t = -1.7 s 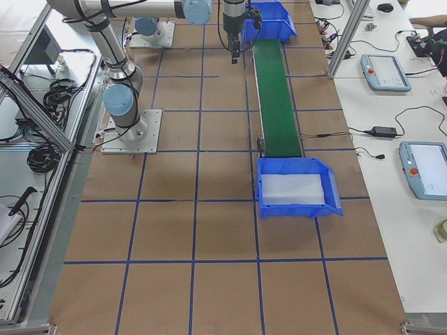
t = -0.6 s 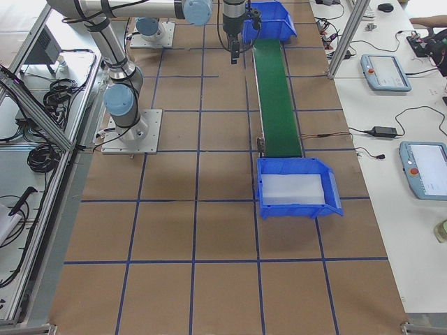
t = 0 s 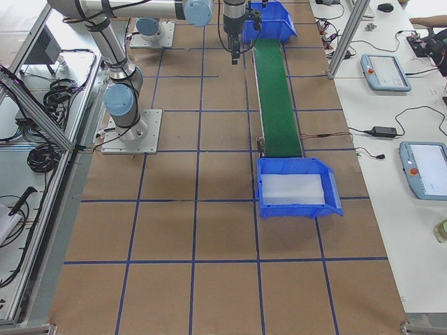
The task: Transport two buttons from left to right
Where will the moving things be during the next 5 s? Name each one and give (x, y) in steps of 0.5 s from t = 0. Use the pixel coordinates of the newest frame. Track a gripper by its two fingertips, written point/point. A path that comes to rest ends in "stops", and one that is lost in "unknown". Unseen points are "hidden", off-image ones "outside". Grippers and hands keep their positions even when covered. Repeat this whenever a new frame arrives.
robot's left gripper: outside/(263, 7) (263, 2)/(264, 11) (263, 7)/(264, 15) (261, 11)/(262, 18) (260, 14)/(260, 20) (258, 16)/(258, 22) (255, 20)/(255, 25) (256, 22)/(256, 27) stops

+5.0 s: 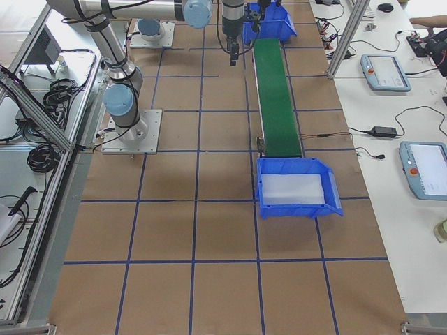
yellow push button: hidden hidden hidden hidden hidden (261, 4) hidden hidden hidden (267, 41) (267, 48)
robot's left gripper: (259, 23)/(259, 28) (259, 24)/(259, 29) (259, 25)/(259, 29) (259, 23)/(259, 26) (259, 14)/(259, 17) outside/(254, 2) outside (259, 5)/(260, 8) (266, 25)/(266, 28) (266, 37)/(267, 41) (265, 35)/(267, 42)

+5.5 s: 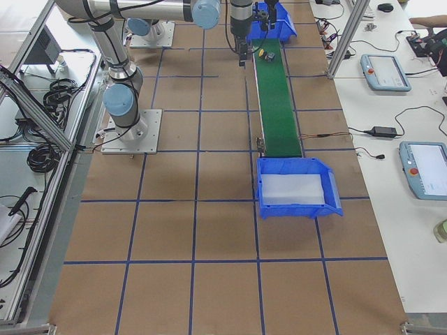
yellow push button: (267, 55) (267, 57) (268, 59) (268, 60) (268, 62) (269, 64) (269, 66) (269, 67) (269, 69) (270, 71) (270, 73)
robot's left gripper: (270, 19)/(272, 28) (273, 3)/(277, 10) (274, 4)/(277, 11) (273, 8)/(276, 16) (273, 13)/(275, 20) (272, 16)/(273, 22) (270, 20)/(271, 26) (268, 23)/(269, 29) (268, 24)/(269, 28) (269, 21)/(270, 24) (269, 11)/(270, 14)
robot's right gripper: (238, 52)/(242, 66) (237, 52)/(241, 66) (237, 52)/(240, 66) (237, 53)/(240, 66) (238, 53)/(240, 67) (248, 59)/(249, 73) (256, 66)/(255, 80) (264, 67)/(262, 81) (271, 62)/(270, 76) (277, 62)/(275, 76) (277, 65)/(275, 79)

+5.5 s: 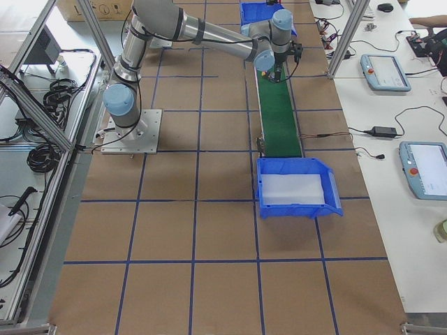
yellow push button: (270, 75) (271, 78) (272, 80) (272, 82) (273, 84) (276, 86) (279, 94) (279, 111) (281, 139) (282, 167) (282, 177)
robot's left gripper: (269, 2)/(271, 5) (271, 10)/(273, 13) (272, 24)/(274, 27) (268, 34)/(270, 38) (265, 39)/(267, 43) (267, 32)/(271, 40) (268, 13)/(273, 21) outside/(264, 4) outside stops
robot's right gripper: (278, 68)/(277, 82) (278, 70)/(277, 84) (279, 74)/(278, 88) (279, 77)/(278, 88) (277, 80)/(277, 87) (281, 83)/(281, 89) (286, 94)/(287, 100) (283, 107)/(286, 114) (284, 142)/(287, 150) (290, 166)/(294, 174) (290, 179)/(295, 188)

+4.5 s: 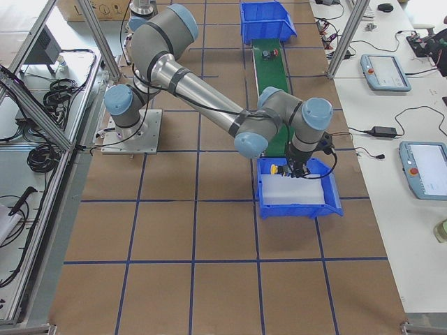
yellow push button: (282, 170) (282, 177) (281, 185) (281, 190) stops
red push button: (270, 54) (271, 55) (271, 57) (271, 59) (271, 61) (272, 63) (272, 64) hidden hidden hidden (274, 73)
robot's right gripper: (290, 167)/(294, 176) (290, 180)/(294, 188) (287, 185)/(291, 193) (288, 187)/(292, 196) (287, 184)/(293, 199) (290, 179)/(297, 193) (298, 158)/(306, 172) (302, 117)/(309, 128) (297, 87)/(302, 98) (286, 69)/(290, 79) (274, 67)/(278, 77)

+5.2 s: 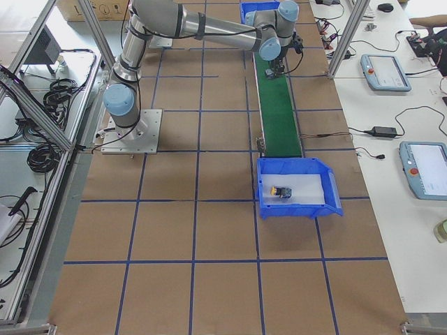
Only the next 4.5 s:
red push button: (274, 73) (274, 74) (274, 76) (276, 80) (283, 92) (289, 121) (295, 152) (301, 168) (307, 177) (312, 186)
robot's right gripper: (272, 67)/(275, 77) (267, 68)/(270, 77) (266, 72)/(270, 81) (268, 76)/(270, 82) (276, 90)/(278, 96) (284, 121)/(288, 128) (288, 152)/(293, 160) (297, 167)/(302, 175) (303, 178)/(308, 186) (305, 183)/(310, 191)

